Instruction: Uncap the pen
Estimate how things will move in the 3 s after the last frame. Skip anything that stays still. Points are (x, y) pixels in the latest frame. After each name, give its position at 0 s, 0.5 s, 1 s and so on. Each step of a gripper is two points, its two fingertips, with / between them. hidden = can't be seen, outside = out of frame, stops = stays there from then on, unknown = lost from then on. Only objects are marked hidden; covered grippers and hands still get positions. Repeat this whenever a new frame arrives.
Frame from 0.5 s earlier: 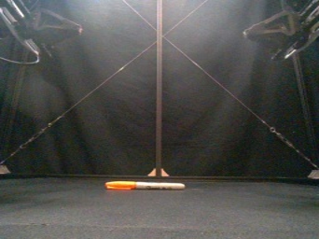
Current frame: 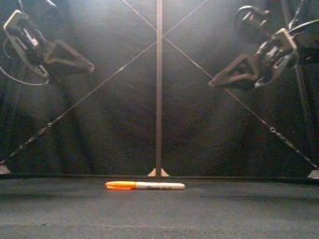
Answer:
marker pen with orange cap: (145, 186) (145, 186) (145, 186) (146, 185) (144, 149) stops
robot's left gripper: (81, 63)/(81, 63) (88, 96)/(82, 88) (90, 102)/(79, 87) (99, 114)/(91, 102) (112, 126)/(108, 116) (109, 134)/(105, 126) (112, 142)/(109, 137)
robot's right gripper: (216, 80)/(216, 80) (179, 125)/(176, 131) (166, 156)/(166, 158) (167, 167)/(168, 167) (166, 134)/(166, 135) stops

